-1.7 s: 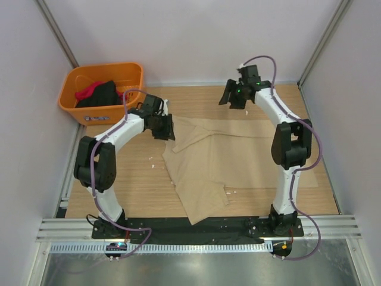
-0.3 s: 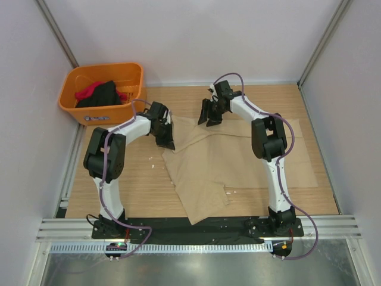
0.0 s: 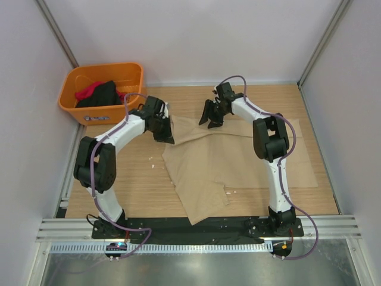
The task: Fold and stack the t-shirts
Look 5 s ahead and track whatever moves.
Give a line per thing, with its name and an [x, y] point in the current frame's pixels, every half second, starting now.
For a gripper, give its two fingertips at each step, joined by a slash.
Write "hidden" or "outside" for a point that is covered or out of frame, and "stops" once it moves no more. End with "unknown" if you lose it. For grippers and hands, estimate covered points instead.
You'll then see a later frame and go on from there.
robot's left gripper: [174, 143]/[174, 143] [180, 148]/[180, 148] [184, 152]/[184, 152] [188, 155]/[188, 155] [191, 157]/[191, 157] [181, 151]/[191, 151] [172, 119]/[175, 118] [171, 121]/[177, 120] [173, 122]/[173, 122] [168, 122]/[172, 121] [177, 120]/[185, 119]
robot's right gripper: [200, 124]/[208, 127] [201, 124]/[209, 127] [201, 124]/[209, 128] [201, 124]/[208, 128] [201, 125]/[208, 129] [201, 125]/[208, 129] [200, 121]/[208, 125] [192, 127]/[200, 130] [192, 130]/[200, 131] [193, 133]/[200, 133] [201, 122]/[212, 127]

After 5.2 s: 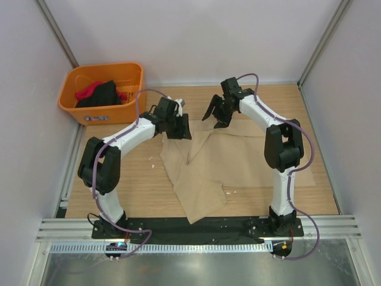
robot's left gripper: [183, 138]/[192, 138] [176, 153]/[184, 153] [162, 159]/[171, 159] [159, 161]/[168, 160] [163, 164]/[172, 164] [168, 169]/[178, 169] [178, 163]/[186, 162] [165, 126]/[170, 122] [170, 117]/[174, 113] [176, 119]/[181, 118] [172, 119]/[176, 119]
robot's right gripper: [203, 121]/[213, 128] [190, 130]/[197, 133] [195, 133]/[200, 135] [197, 134]/[197, 135] [204, 138]/[204, 138] [213, 152]/[216, 153] [214, 141]/[227, 147] [226, 125]/[237, 133] [265, 108]/[275, 118] [283, 114]/[292, 123] [287, 113]/[295, 121]

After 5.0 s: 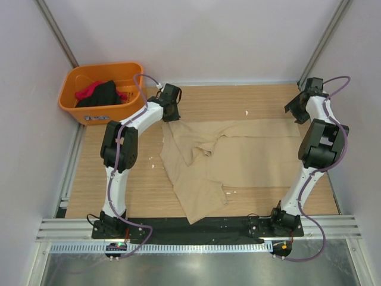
robot's left gripper: [172, 120]/[176, 119] [167, 123]/[174, 121] [166, 125]/[168, 125] [167, 123]/[170, 122] [169, 121]/[169, 121] [167, 120]/[167, 120] [164, 118]/[173, 116] [177, 136]/[183, 135] [181, 143]/[187, 143] [180, 145]/[186, 144] [175, 144]/[183, 143]
robot's right gripper: [287, 113]/[296, 121] [289, 116]/[298, 125] [292, 118]/[301, 127] [291, 120]/[299, 128] [290, 121]/[299, 129] [298, 126]/[298, 126] [297, 116]/[307, 124] [297, 129]/[303, 135] [298, 131]/[302, 135] [300, 137]/[301, 138] [295, 133]/[304, 140]

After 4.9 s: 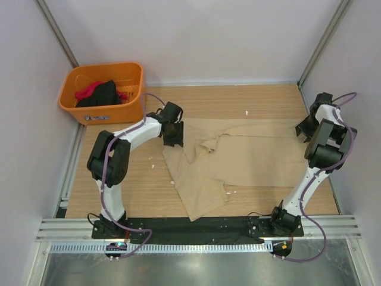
robot's left gripper: [175, 146]/[183, 145] [182, 158]/[186, 156] [187, 161]/[190, 158] [186, 162]/[190, 159] [185, 163]/[189, 159] [189, 162]/[192, 159] [188, 164]/[191, 161] [190, 162]/[190, 161] [189, 163]/[189, 163] [181, 161]/[188, 157] [183, 127]/[191, 125]
robot's right gripper: [298, 136]/[304, 141] [236, 125]/[244, 130] [212, 145]/[220, 150] [214, 149]/[215, 150] [217, 154]/[217, 154] [219, 153]/[219, 153] [219, 153]/[219, 153] [219, 153]/[219, 153] [222, 154]/[222, 154] [222, 147]/[228, 150] [234, 117]/[245, 120]

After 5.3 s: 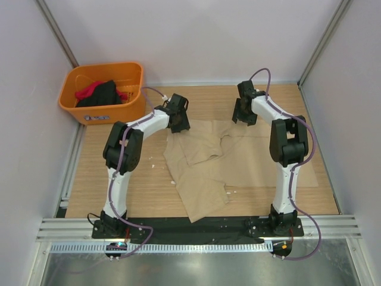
beige t-shirt: [234, 159] [225, 155] [223, 154] [223, 154] [224, 155] [224, 155] [223, 146] [223, 142] stops
robot's left gripper: [180, 131]/[187, 129] [168, 126]/[174, 123] [176, 123]/[184, 121] [178, 125]/[185, 123] [178, 121]/[186, 119] [175, 128]/[182, 125] [168, 120]/[175, 117] [170, 115]/[181, 112] [165, 149]/[172, 148] [164, 184]/[171, 181] [172, 179]/[177, 176]
robot's right gripper: [236, 123]/[247, 125] [235, 125]/[248, 127] [221, 123]/[222, 123] [216, 133]/[216, 134] [218, 131]/[223, 133] [236, 116]/[247, 119] [246, 123]/[257, 126] [248, 117]/[263, 121] [277, 126]/[292, 137] [276, 147]/[291, 158] [279, 149]/[293, 161]

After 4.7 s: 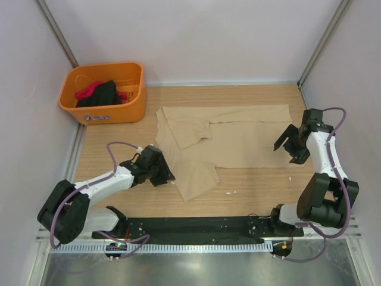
beige t-shirt: [223, 142] [223, 142] [223, 142] [223, 142] [223, 142] [223, 143] [224, 144] [225, 143] [226, 136] [226, 132] [226, 130]
robot's left gripper: [168, 181]/[174, 177] [174, 177]/[178, 175] [175, 177]/[175, 177] [176, 175]/[176, 175] [178, 175]/[178, 175] [177, 174]/[177, 174] [178, 172]/[178, 172] [179, 163]/[179, 163] [176, 138]/[176, 138] [173, 126]/[173, 126] [174, 120]/[174, 120]
robot's right gripper: [276, 150]/[290, 161] [279, 150]/[292, 162] [290, 157]/[299, 168] [297, 164]/[301, 172] [299, 165]/[304, 172] [301, 163]/[304, 167] [303, 165]/[303, 165] [303, 163]/[303, 163] [304, 145]/[304, 145] [299, 134]/[299, 134] [299, 129]/[299, 129]

